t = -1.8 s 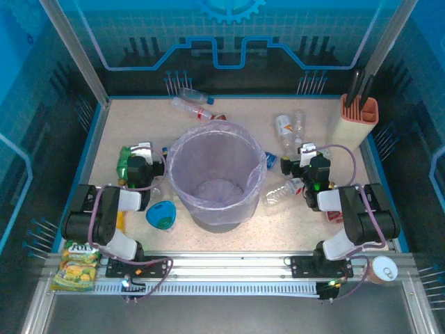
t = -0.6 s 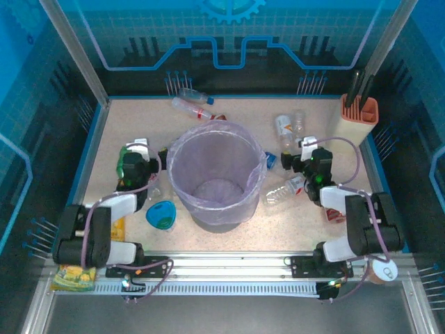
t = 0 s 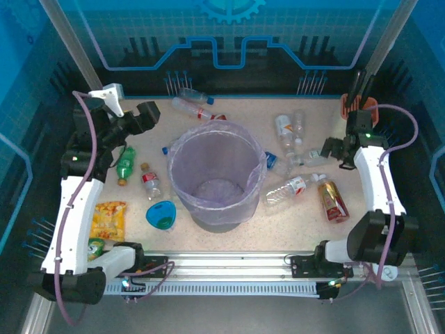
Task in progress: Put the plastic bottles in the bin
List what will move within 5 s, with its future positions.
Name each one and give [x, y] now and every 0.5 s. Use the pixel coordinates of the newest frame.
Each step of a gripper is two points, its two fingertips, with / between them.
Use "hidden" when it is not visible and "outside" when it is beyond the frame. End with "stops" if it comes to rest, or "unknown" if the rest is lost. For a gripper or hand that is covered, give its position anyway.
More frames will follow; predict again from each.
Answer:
gold and red bottle: [332, 199] [332, 199] [330, 198] [325, 172] [281, 132] [235, 149] [221, 180] [218, 191] stops
robot's left gripper: [130, 113]/[155, 106] [166, 150]/[185, 146] [173, 162]/[189, 159] [175, 165]/[191, 162] [178, 169]/[190, 167] [181, 165]/[190, 163] [181, 161]/[188, 159] [182, 158]/[189, 156] stops
robot's right gripper: [329, 153]/[355, 162] [320, 186]/[345, 193] [318, 192]/[336, 197] [326, 173]/[339, 177] [281, 115]/[296, 114] [211, 153]/[223, 147] [214, 184]/[229, 176] [206, 167]/[231, 155] [281, 150]/[310, 156] [294, 178]/[312, 195] [287, 177]/[299, 194]

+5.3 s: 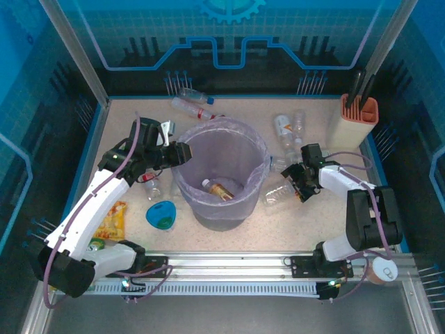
gold and red bottle: [219, 190] [221, 188] [222, 187] [224, 187] [226, 186] stops
clear bottle with red and white label: [288, 189] [293, 180] [307, 145] [282, 151] [246, 167] [217, 180] stops
robot's right gripper: [285, 178]/[297, 194] [291, 171]/[302, 183] [304, 139]/[319, 147] [272, 111]/[285, 112] [211, 155]/[222, 150] [209, 182]/[224, 174] [203, 173]/[225, 160] [232, 124]/[259, 114] [306, 126]/[331, 139] [317, 150]/[329, 170] [312, 147]/[321, 167]

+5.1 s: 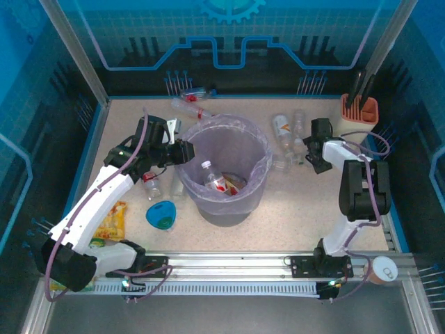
clear bottle with pale green label: [312, 157] [313, 153] [314, 145] [274, 129] [234, 113] [218, 166] [223, 181] [221, 183] stops
robot's right gripper: [312, 146]/[320, 166] [314, 149]/[320, 163] [316, 135]/[324, 147] [302, 91]/[314, 98] [227, 111]/[240, 109] [210, 162]/[222, 157] [215, 184]/[226, 180] [209, 189]/[230, 182] [212, 177]/[237, 166] [226, 150]/[253, 136] [283, 110]/[311, 108]

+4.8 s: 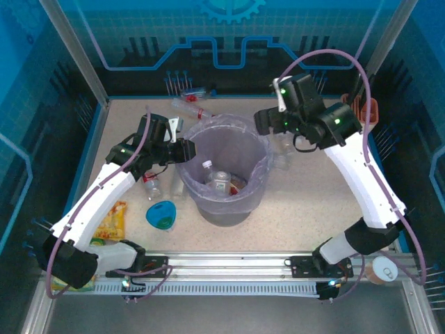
small clear bottle with white cap: [298, 127] [298, 127] [298, 127] [298, 127] [299, 122] [301, 106] [290, 87] [241, 106] [224, 153] [228, 167] [236, 179]
bottle with white and orange label: [284, 134] [284, 134] [284, 134] [281, 135] [279, 141] [279, 144] [279, 143] [279, 142] [279, 142] hidden hidden
robot's right gripper: [261, 120]/[291, 113] [294, 116]/[316, 117] [295, 123]/[311, 125] [291, 127]/[306, 131] [292, 128]/[303, 131] [300, 106]/[312, 107] [290, 91]/[302, 92] [237, 116]/[249, 112] [224, 165]/[236, 159] [222, 171]/[238, 165] [215, 169]/[236, 159]

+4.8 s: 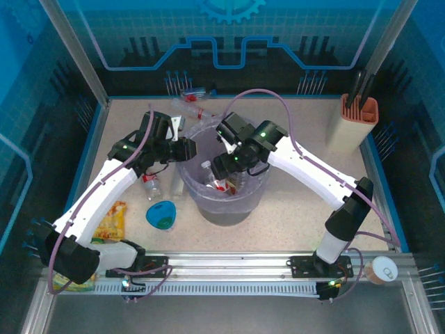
bottle with white and orange label: hidden hidden [279, 141] [279, 140] [279, 139] [280, 138] [283, 135] [290, 119] [291, 99] [248, 113] [228, 153]
robot's right gripper: [219, 173]/[240, 164] [216, 157]/[234, 141] [268, 133]/[288, 120] [284, 145]/[303, 137] [277, 145]/[295, 136] [272, 143]/[288, 135] [277, 140]/[289, 135] [287, 126]/[299, 122] [288, 100]/[301, 100] [243, 112]/[255, 109] [221, 162]/[232, 157]

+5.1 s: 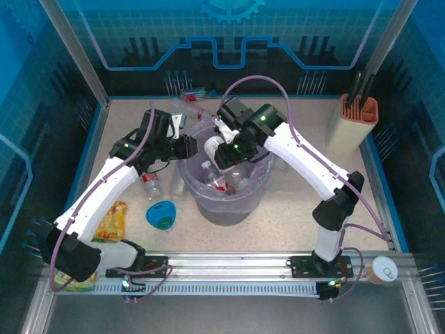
bottle with white and orange label: [226, 162] [228, 171] [229, 178] stops
clear bottle with blue label: [270, 161] hidden [270, 161] [270, 161] [270, 161] [270, 161] [266, 157] [265, 155] [265, 152] [266, 149] [272, 143]
robot's right gripper: [222, 165]/[233, 160] [221, 173]/[238, 165] [217, 160]/[237, 146] [278, 141]/[303, 135] [283, 157]/[307, 156] [273, 165]/[295, 161] [265, 162]/[285, 154] [267, 164]/[286, 155] [265, 151]/[280, 137] [264, 154]/[273, 146] [269, 151]/[277, 145]

